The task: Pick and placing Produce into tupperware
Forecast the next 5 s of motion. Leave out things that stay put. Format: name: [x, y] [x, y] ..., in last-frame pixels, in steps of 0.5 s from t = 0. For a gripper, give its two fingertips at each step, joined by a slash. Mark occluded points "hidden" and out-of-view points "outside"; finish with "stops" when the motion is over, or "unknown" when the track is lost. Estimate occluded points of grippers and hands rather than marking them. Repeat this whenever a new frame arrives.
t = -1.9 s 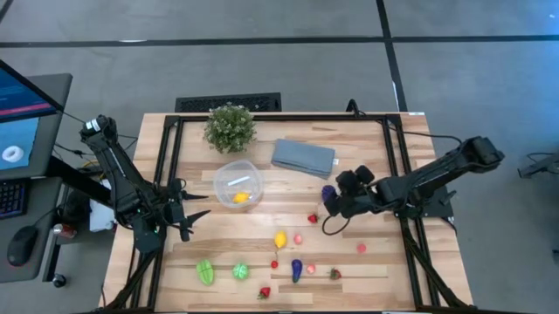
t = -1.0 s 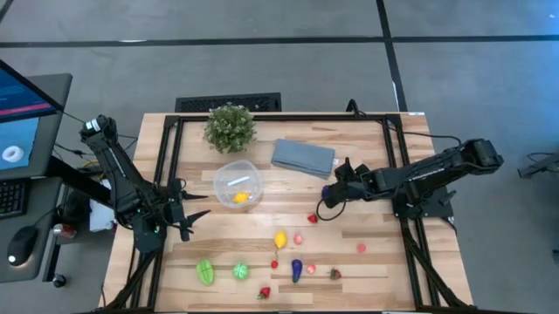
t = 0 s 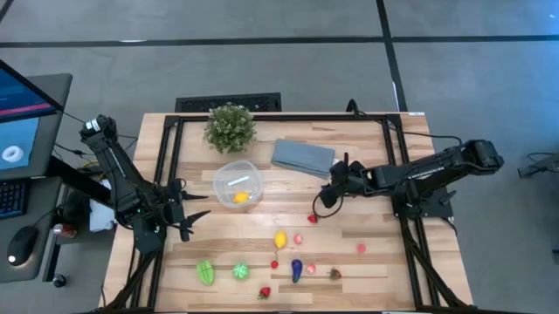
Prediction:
robot's right gripper: [321, 187]/[331, 178] [320, 181]/[330, 173] [323, 184]/[334, 176] [324, 185]/[338, 176] [322, 190]/[336, 181] [322, 192]/[335, 182] [329, 193]/[341, 181] [337, 203]/[350, 192] [338, 204]/[353, 193] stops

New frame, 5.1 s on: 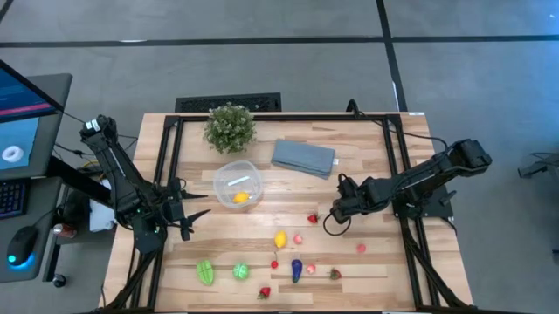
purple toy grapes: hidden hidden hidden hidden hidden hidden [319, 198] [299, 188] [289, 180] [264, 179] [238, 179]
robot's right gripper: [340, 207]/[355, 196] [341, 207]/[354, 197] [341, 207]/[353, 197] [341, 207]/[353, 197] [336, 208]/[348, 198] [328, 208]/[339, 196] [312, 205]/[321, 191] [295, 195]/[302, 180] [286, 187]/[293, 172] [272, 191]/[277, 175] [241, 184]/[246, 169]

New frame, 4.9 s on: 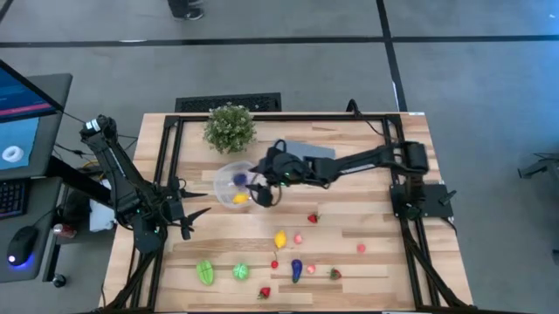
purple toy grapes: [240, 180] [230, 176] stops
robot's left gripper: [208, 195]/[211, 207] [208, 194]/[211, 206] [208, 194]/[211, 207] [208, 194]/[211, 207] [208, 194]/[211, 207] [209, 200]/[211, 213] [209, 215]/[208, 227] [210, 213]/[209, 225] [211, 213]/[211, 225] stops
robot's right gripper: [245, 186]/[249, 170] [240, 182]/[244, 167] [241, 183]/[245, 168] [247, 190]/[249, 174] [248, 192]/[249, 176] [254, 196]/[254, 179] [279, 207]/[278, 189] [300, 212]/[302, 193] [309, 217]/[315, 200] [316, 220]/[321, 203] [315, 222]/[317, 206]

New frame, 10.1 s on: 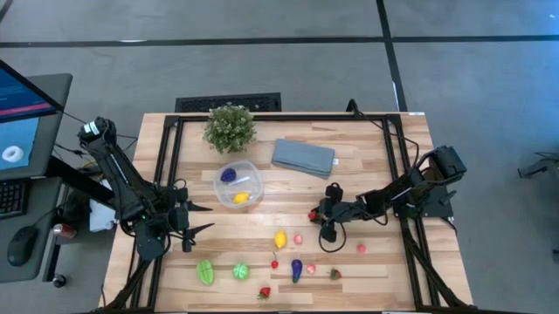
red toy strawberry: [313, 216] [313, 216] [313, 216] [308, 213] [301, 208] [289, 198] [281, 185] [277, 181] [274, 176] [265, 182] [255, 189]
robot's right gripper: [310, 221]/[312, 211] [310, 221]/[312, 211] [310, 221]/[311, 211] [306, 219]/[307, 209] [299, 213]/[300, 203] [284, 204]/[284, 193] [277, 189]/[278, 179] [277, 187]/[278, 177] [271, 182]/[271, 171] [250, 181]/[249, 171] [240, 184]/[240, 175]

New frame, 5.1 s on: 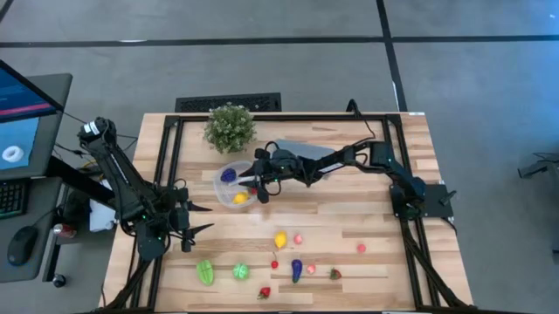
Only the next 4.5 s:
robot's left gripper: [213, 210]/[214, 223] [213, 211]/[214, 223] [213, 210]/[214, 223] [213, 210]/[214, 223] [213, 209]/[214, 222] [215, 214]/[216, 227] [225, 231]/[224, 243] [238, 244]/[234, 256] [240, 250]/[234, 262] [246, 256]/[240, 267]
robot's right gripper: [239, 184]/[239, 176] [240, 185]/[239, 177] [254, 201]/[252, 192] [277, 220]/[274, 211] [305, 235]/[304, 227] [314, 239]/[315, 230] [326, 235]/[330, 227] [333, 232]/[338, 223] [332, 231]/[340, 218] [332, 230]/[340, 217]

